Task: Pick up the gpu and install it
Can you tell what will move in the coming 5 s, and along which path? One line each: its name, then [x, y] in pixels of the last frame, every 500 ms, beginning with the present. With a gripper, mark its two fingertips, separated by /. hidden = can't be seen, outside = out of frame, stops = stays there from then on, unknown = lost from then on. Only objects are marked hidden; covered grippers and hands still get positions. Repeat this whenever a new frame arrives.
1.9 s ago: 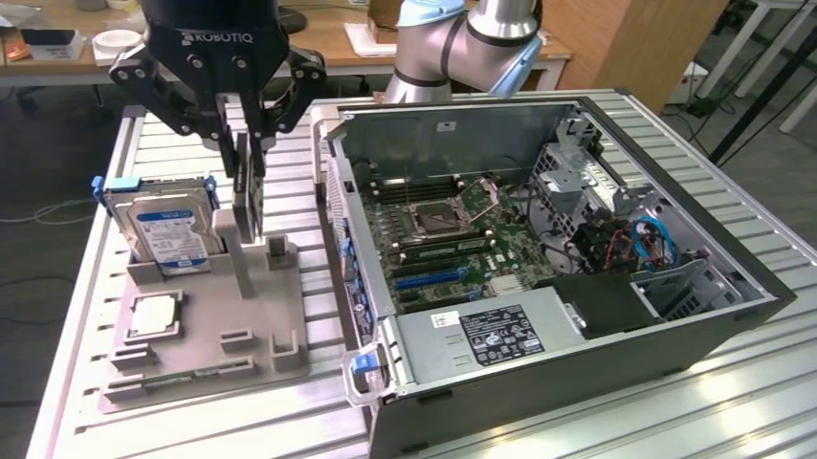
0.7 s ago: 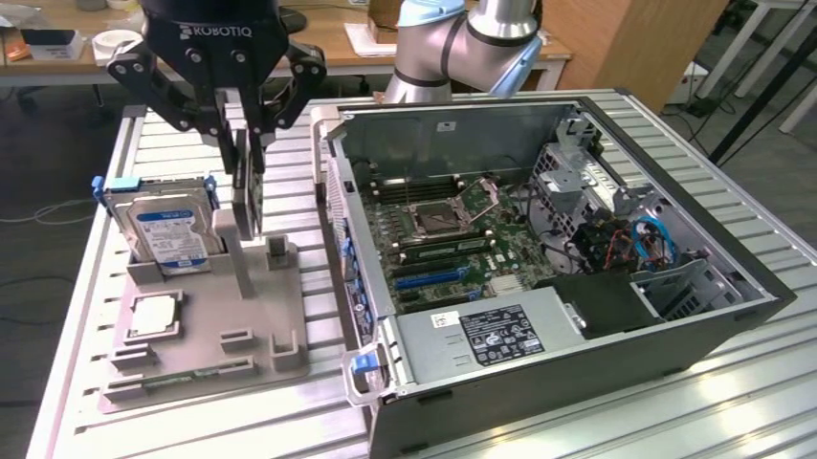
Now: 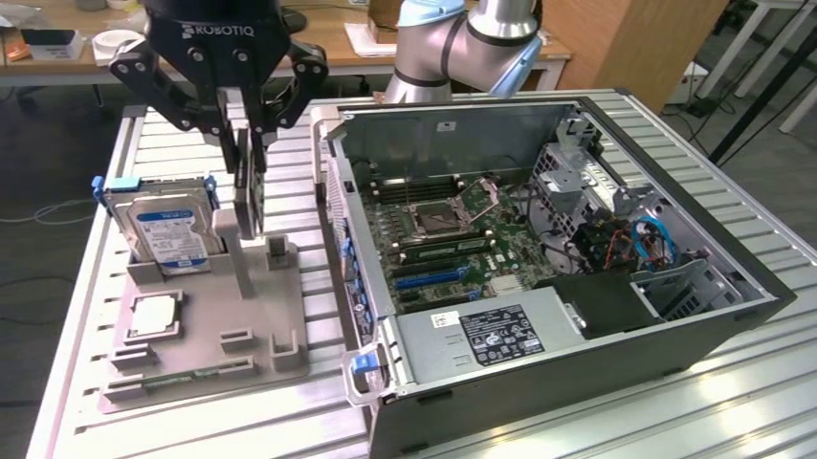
graphics card: [244, 171] [260, 169] [276, 168] [293, 166] [310, 164] [323, 163] [334, 162] [345, 161] [354, 159] [360, 159] [368, 158]
gripper: [260, 167]/[238, 168] [269, 167]/[248, 167] [288, 165]/[267, 165] [306, 163]/[285, 164] [321, 162]/[302, 162] [337, 161]/[317, 161] [349, 160]/[330, 160] [357, 159]/[337, 159] [364, 158]/[346, 158] [372, 158]/[353, 158] [379, 158]/[361, 157]

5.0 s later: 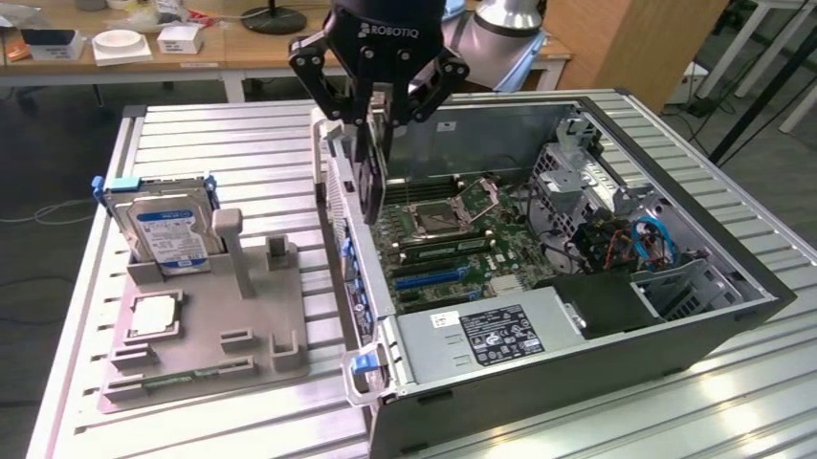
graphics card: [368, 158] [378, 157] [387, 156] [396, 156] [405, 155] [414, 154] [423, 153] [433, 152] [442, 151] [450, 150] [459, 148]
gripper: [379, 158]/[361, 157] [388, 157]/[370, 157] [398, 156]/[380, 156] [407, 155]/[389, 155] [416, 155]/[399, 155] [426, 154]/[409, 154] [435, 153]/[418, 153] [445, 152]/[428, 152] [454, 151]/[437, 151] [463, 151]/[446, 151] [473, 150]/[457, 150]

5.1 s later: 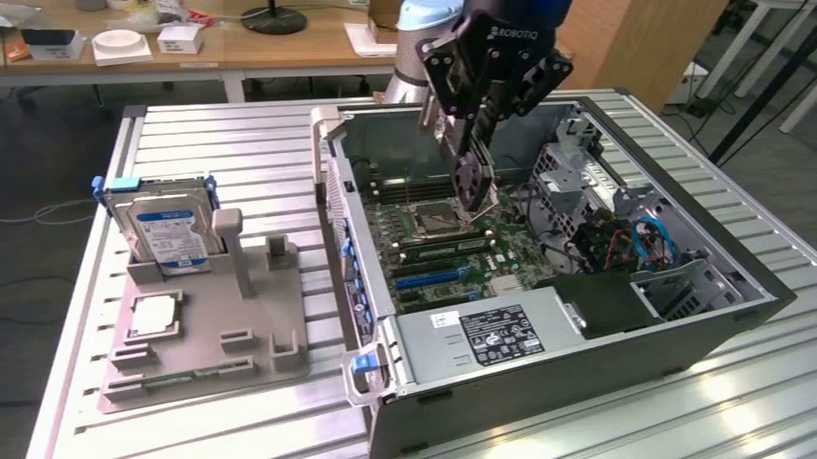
graphics card: [461, 148] [466, 147] [471, 146] [476, 145] [479, 144] [481, 144] [484, 143] [487, 142] stops
gripper: [475, 149]/[459, 150] [485, 148]/[470, 149] [493, 148]/[478, 148] [493, 148]/[478, 148] [493, 148]/[478, 148] [494, 148]/[479, 149] [499, 148]/[484, 149] [505, 148]/[491, 149] [511, 148]/[497, 149] stops

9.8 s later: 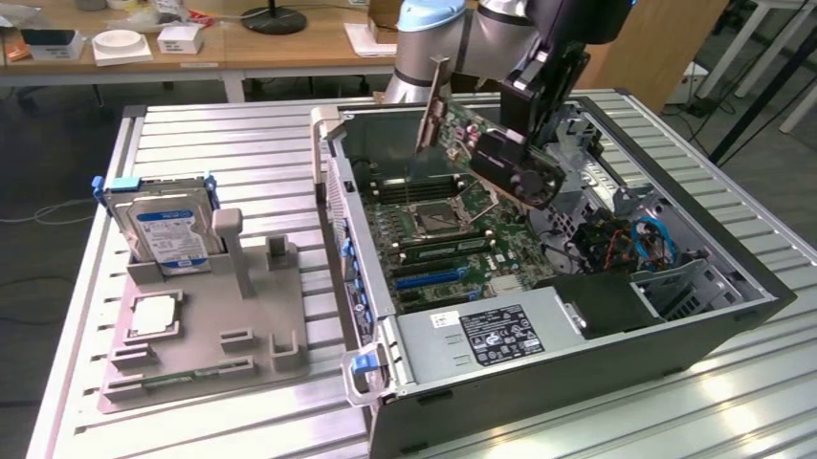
gripper: [519, 154]/[511, 160] [520, 154]/[513, 160] [522, 152]/[516, 159] [522, 152]/[517, 159] [524, 152]/[519, 159] [525, 151]/[521, 159] [526, 151]/[523, 159] [528, 151]/[526, 160] stops

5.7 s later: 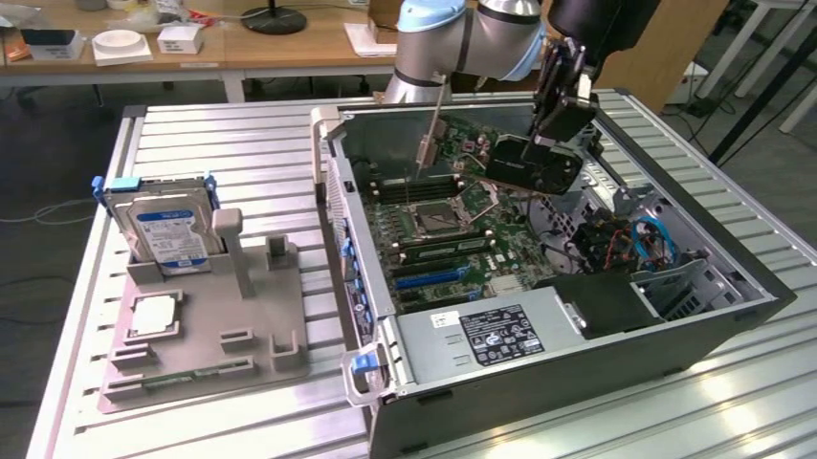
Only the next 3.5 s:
graphics card: [500, 153] [501, 155] [502, 158] [504, 160] [506, 162] [508, 164] [511, 166] [520, 168]
gripper: [530, 151]/[532, 161] [530, 152]/[532, 162] [530, 154]/[534, 163] [530, 155]/[535, 165] [530, 156]/[536, 166] [531, 156]/[536, 166] [538, 156]/[543, 166] [546, 156]/[552, 166]

